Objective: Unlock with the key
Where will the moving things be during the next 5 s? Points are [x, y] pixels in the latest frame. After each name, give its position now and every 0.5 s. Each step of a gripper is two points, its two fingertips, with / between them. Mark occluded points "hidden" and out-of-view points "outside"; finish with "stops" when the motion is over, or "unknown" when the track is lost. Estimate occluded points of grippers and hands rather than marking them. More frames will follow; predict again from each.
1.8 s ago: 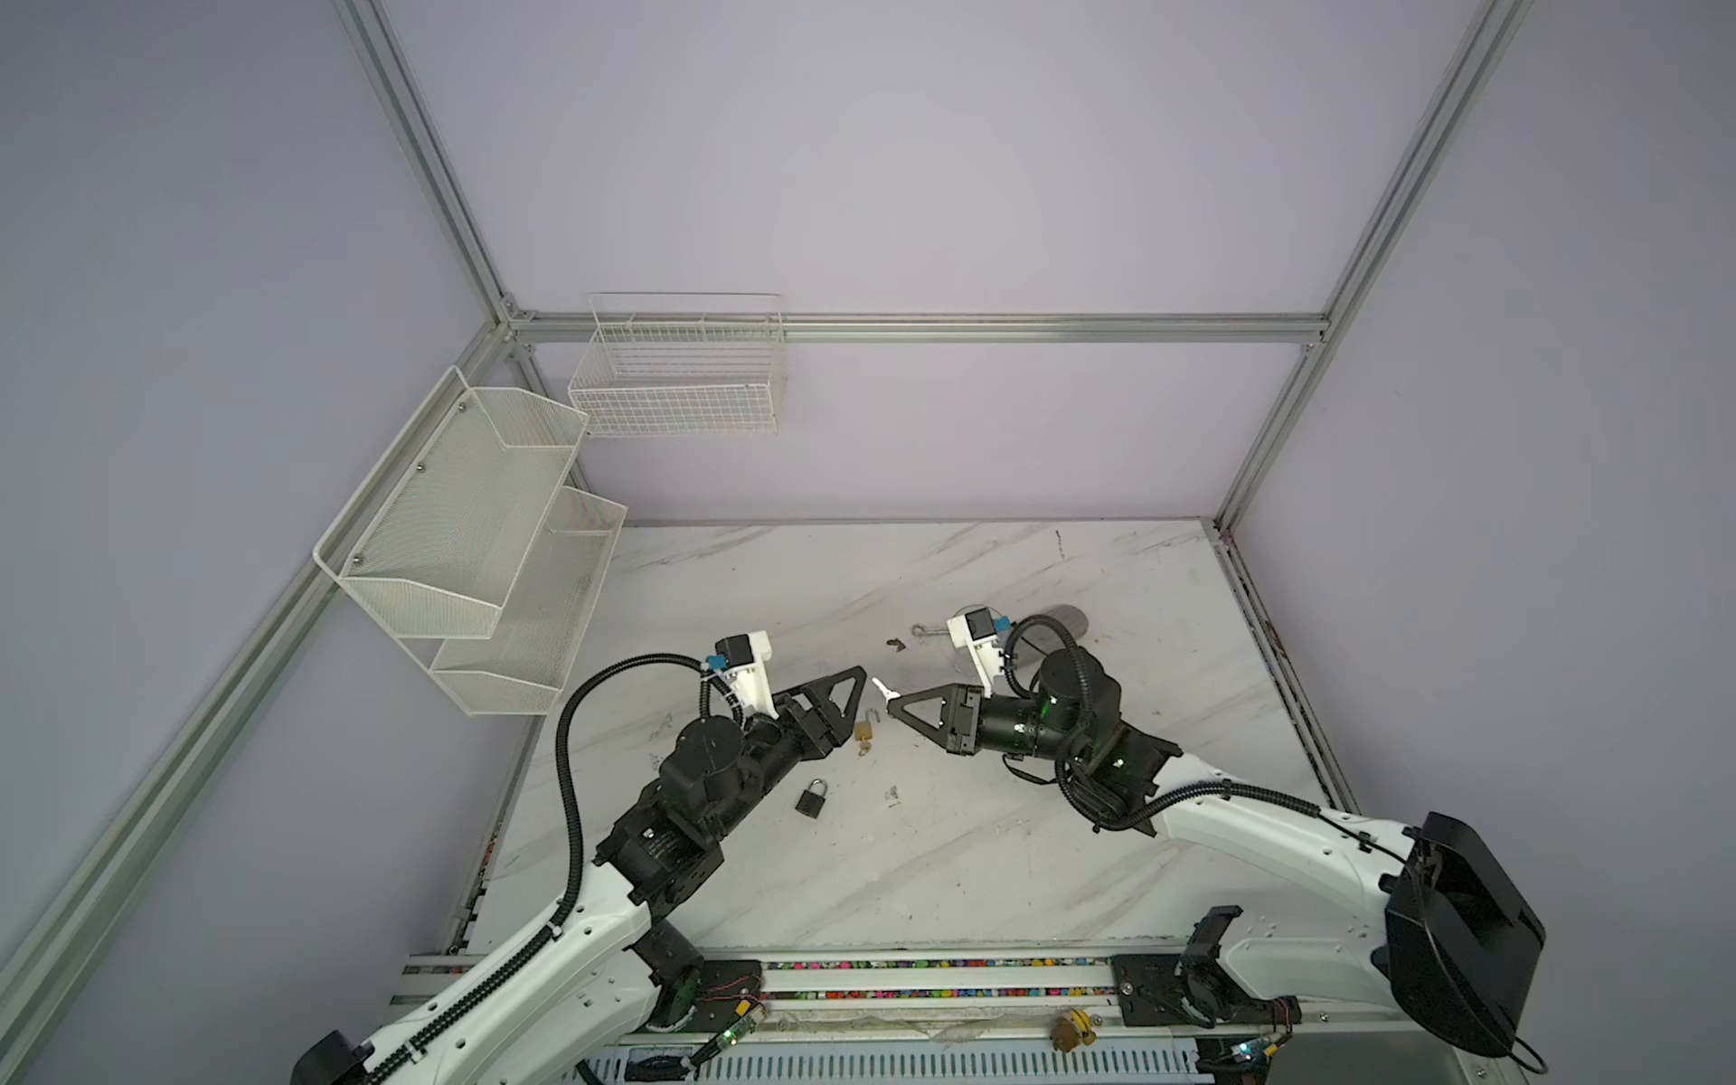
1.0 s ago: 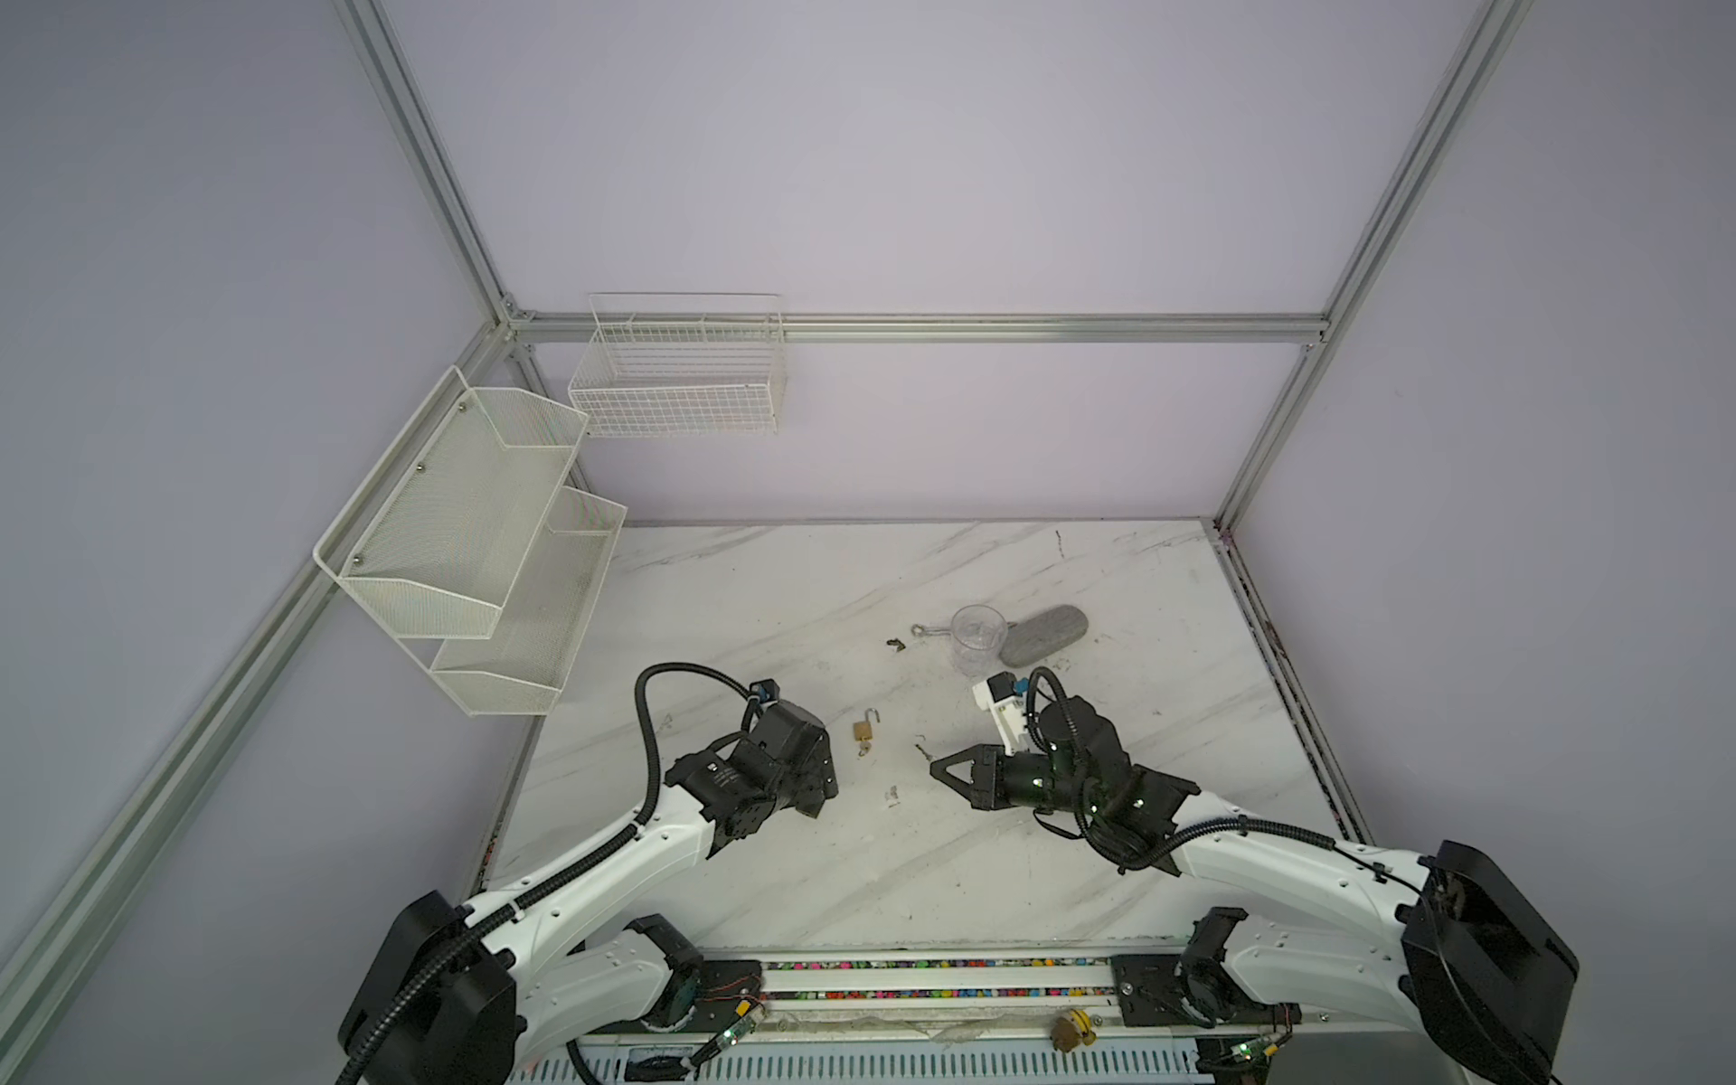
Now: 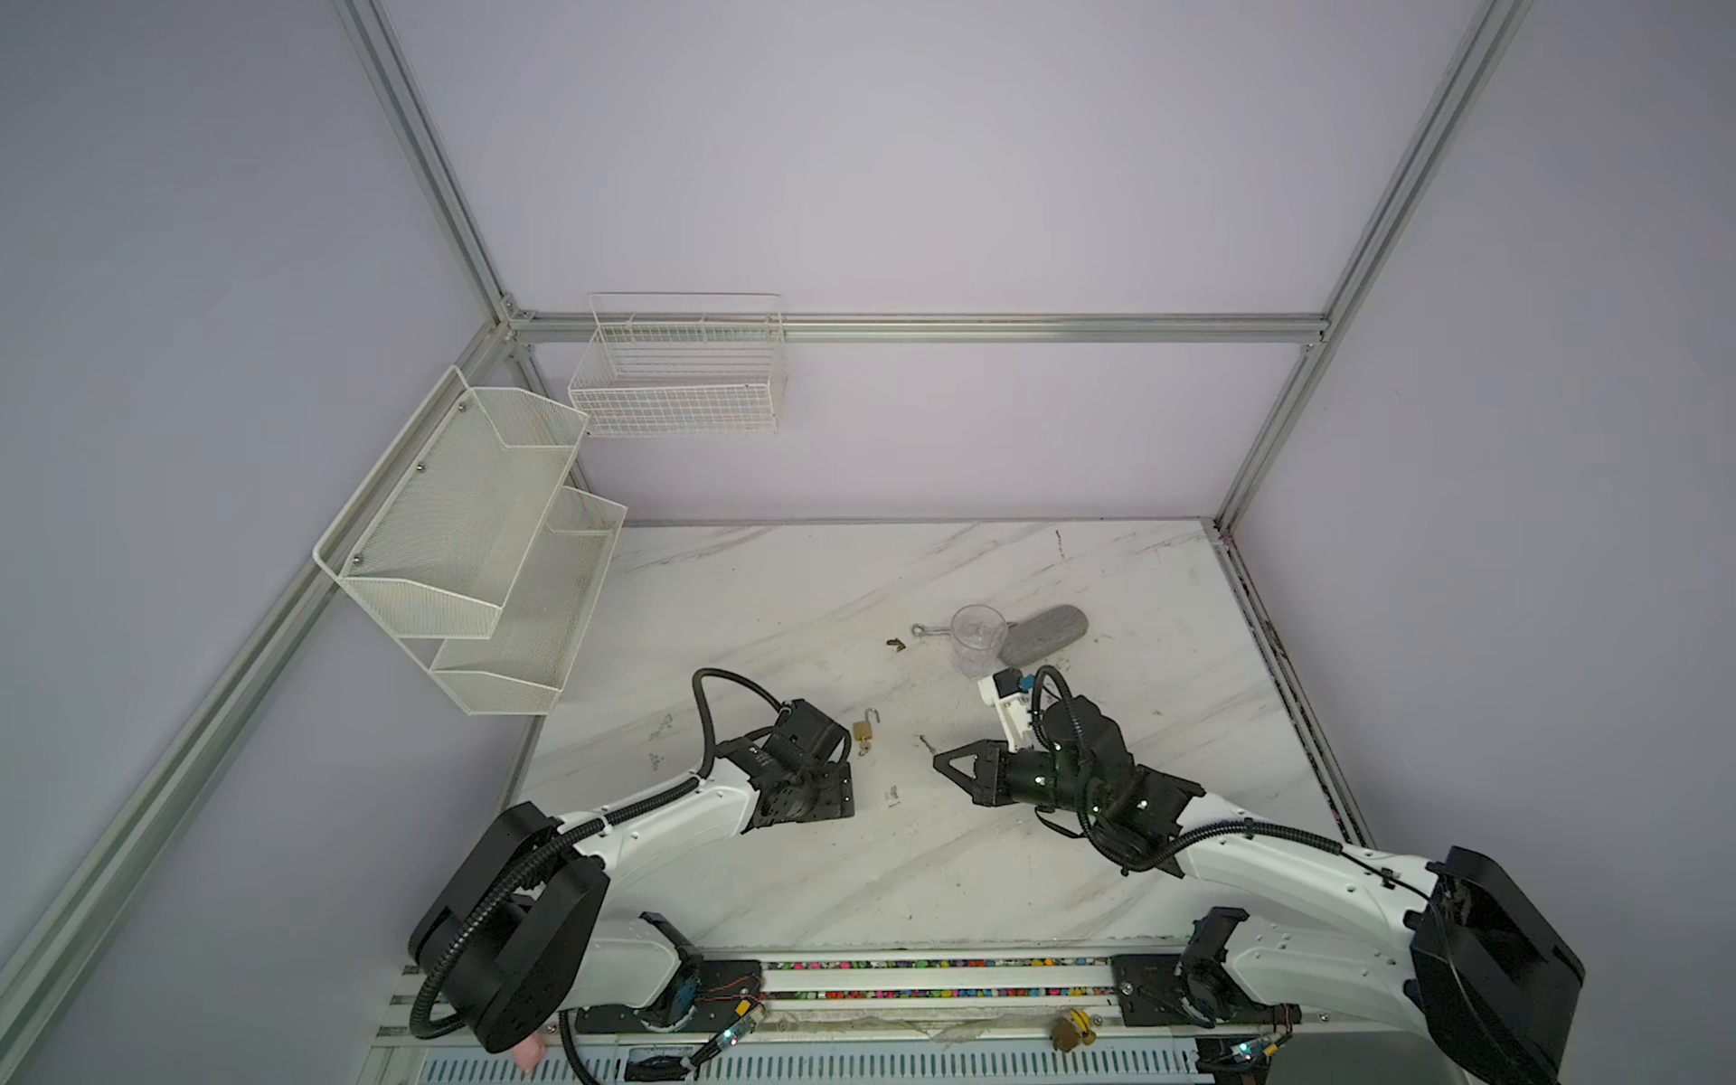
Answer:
small silver key: [930, 749] [930, 749] [930, 749] [930, 749] [930, 749] [933, 735] [896, 758] [875, 756] [863, 749] [852, 749] [863, 730]
robot's left gripper: [789, 802]/[846, 795] [815, 802]/[865, 803] [815, 805]/[857, 803] [815, 808]/[845, 806] [817, 808]/[838, 806] [816, 767]/[837, 762] [826, 728]/[842, 715] stops
robot's right gripper: [936, 762]/[938, 762] [937, 761]/[938, 761] [936, 762]/[938, 762] [936, 762]/[938, 762] [936, 763]/[937, 763] [936, 743]/[938, 743] [902, 772]/[905, 772] [871, 768]/[873, 767] [862, 757]/[865, 757] [853, 754]/[856, 753] [864, 744]/[866, 744]

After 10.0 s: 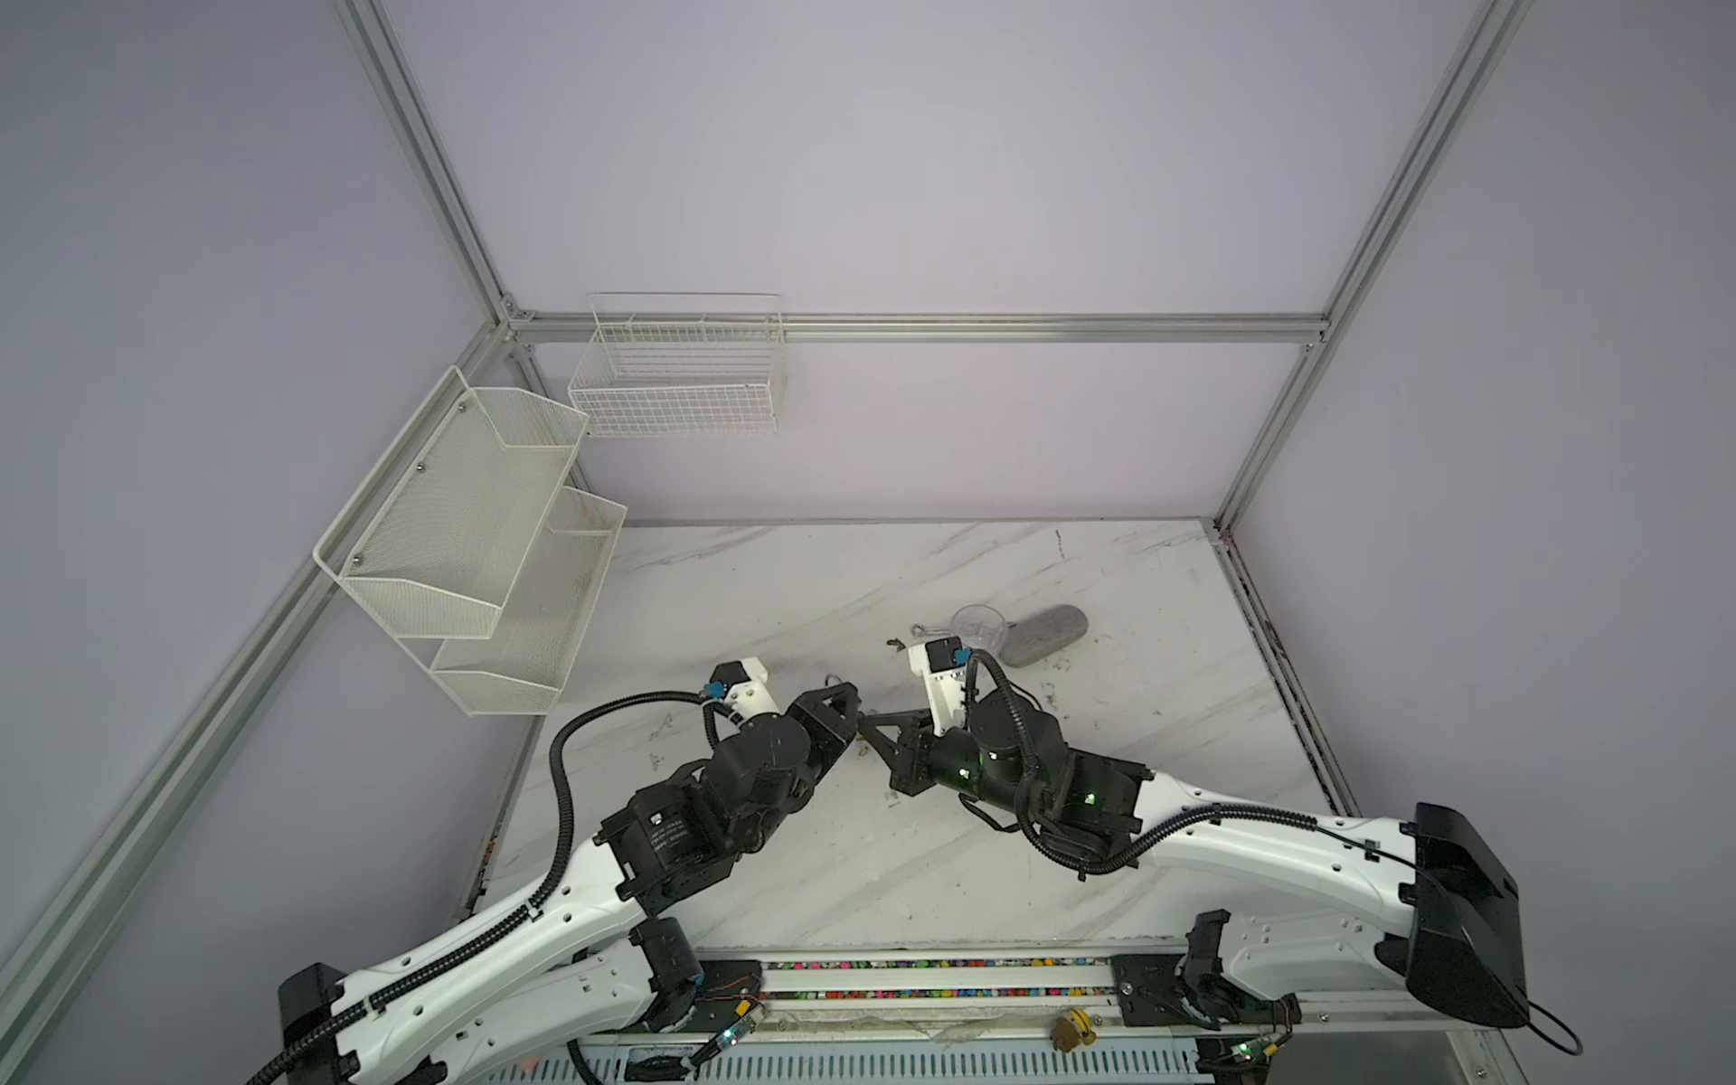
black padlock: [838, 694] [841, 686] [833, 678] [832, 679] [824, 692] [819, 699] [860, 722] [868, 727] stops
robot's left gripper: [844, 705]/[855, 691] [850, 699]/[862, 684] [841, 689]/[852, 675] [836, 693]/[847, 678] [830, 705]/[846, 696] [815, 707]/[836, 712] [858, 724]/[877, 738] stops
robot's right gripper: [860, 723]/[863, 722] [860, 713]/[862, 712] [853, 710]/[855, 710] [850, 714]/[851, 714] [879, 700]/[893, 702] [907, 697]/[938, 689] [869, 696]/[909, 681] [876, 686]/[921, 670] [891, 695]/[934, 674] [880, 676]/[925, 653] [894, 691]/[937, 668]

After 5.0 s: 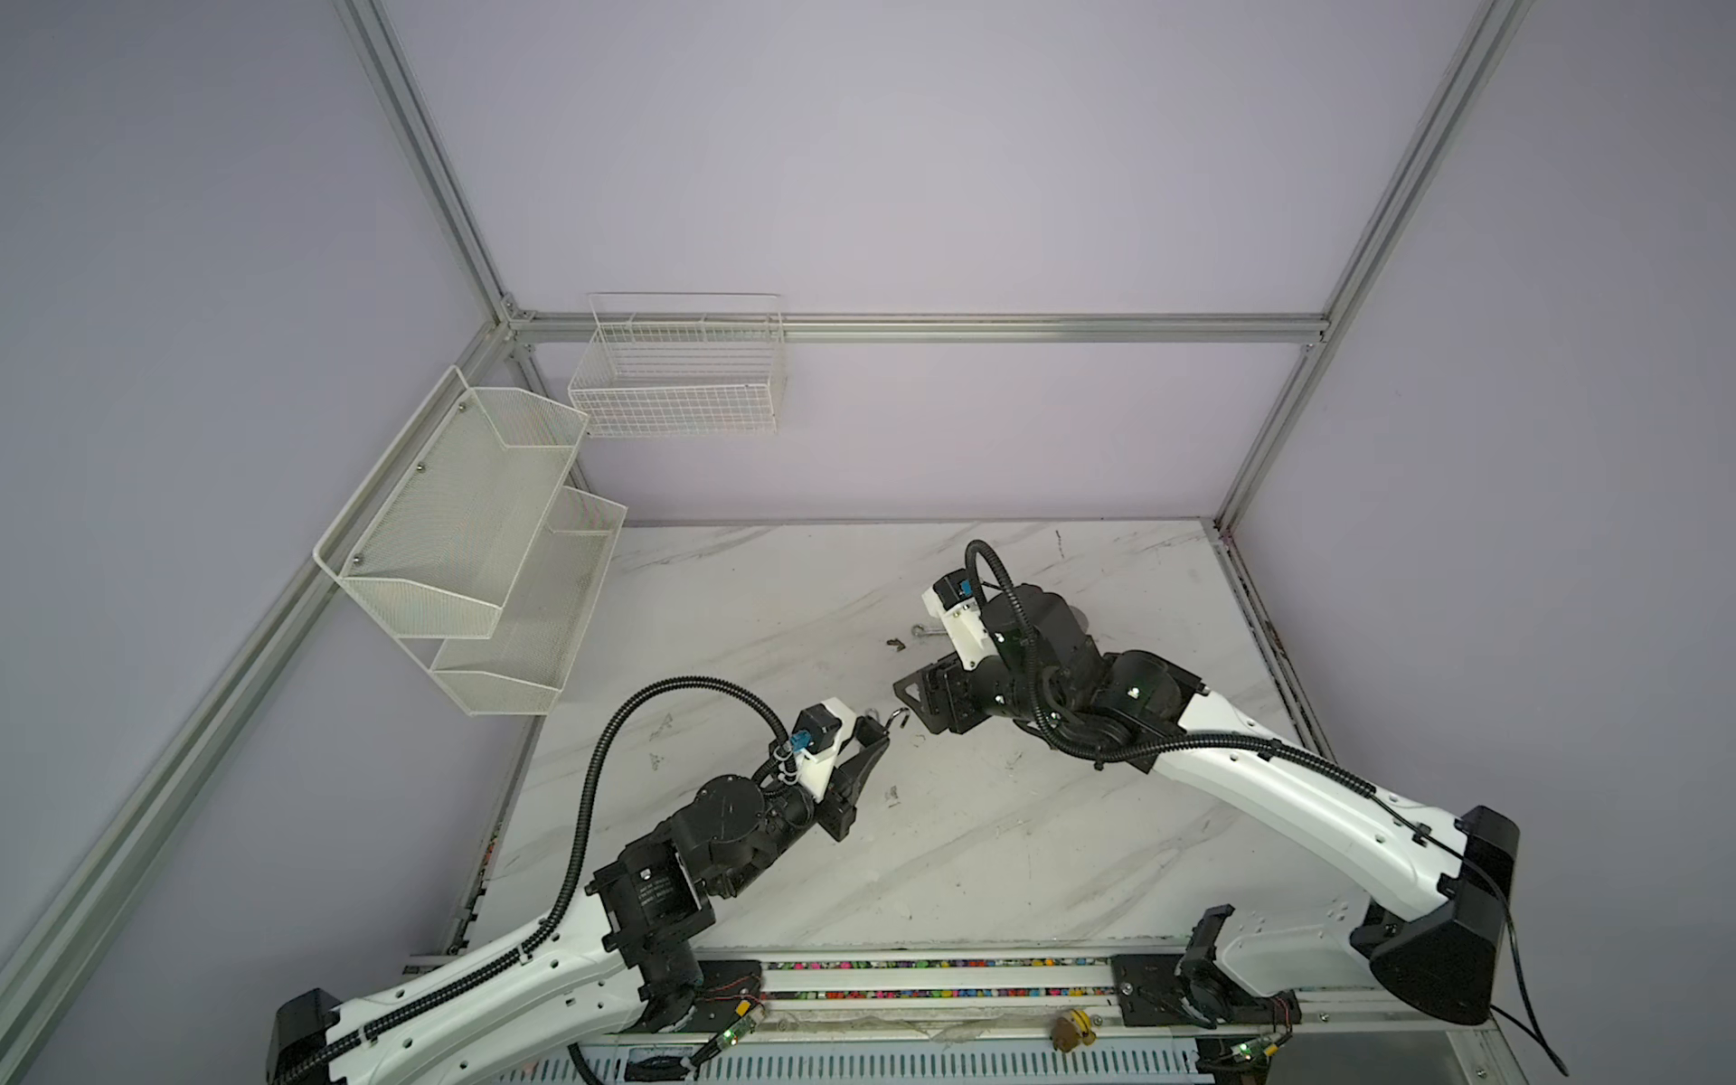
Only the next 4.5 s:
black padlock: [879, 727] [882, 727] [888, 734] [920, 765] hidden hidden hidden [917, 830] stops
robot's left gripper: [867, 723]/[885, 739] [864, 719]/[883, 735] [871, 731]/[890, 744] [902, 778]/[923, 780] [909, 822]/[929, 823] [905, 834]/[926, 833] [884, 811]/[936, 806] [639, 693]/[712, 655] [623, 703]/[692, 680] [643, 687]/[710, 674]
robot's right gripper: [894, 691]/[937, 668] [902, 704]/[943, 679] [951, 665]/[1004, 652] [991, 677]/[1051, 683] [999, 688]/[1056, 700] [1004, 683]/[1060, 697] [1024, 656]/[1079, 674] [1167, 590]/[1226, 630] [1148, 623]/[1210, 649] [1111, 619]/[1174, 629]

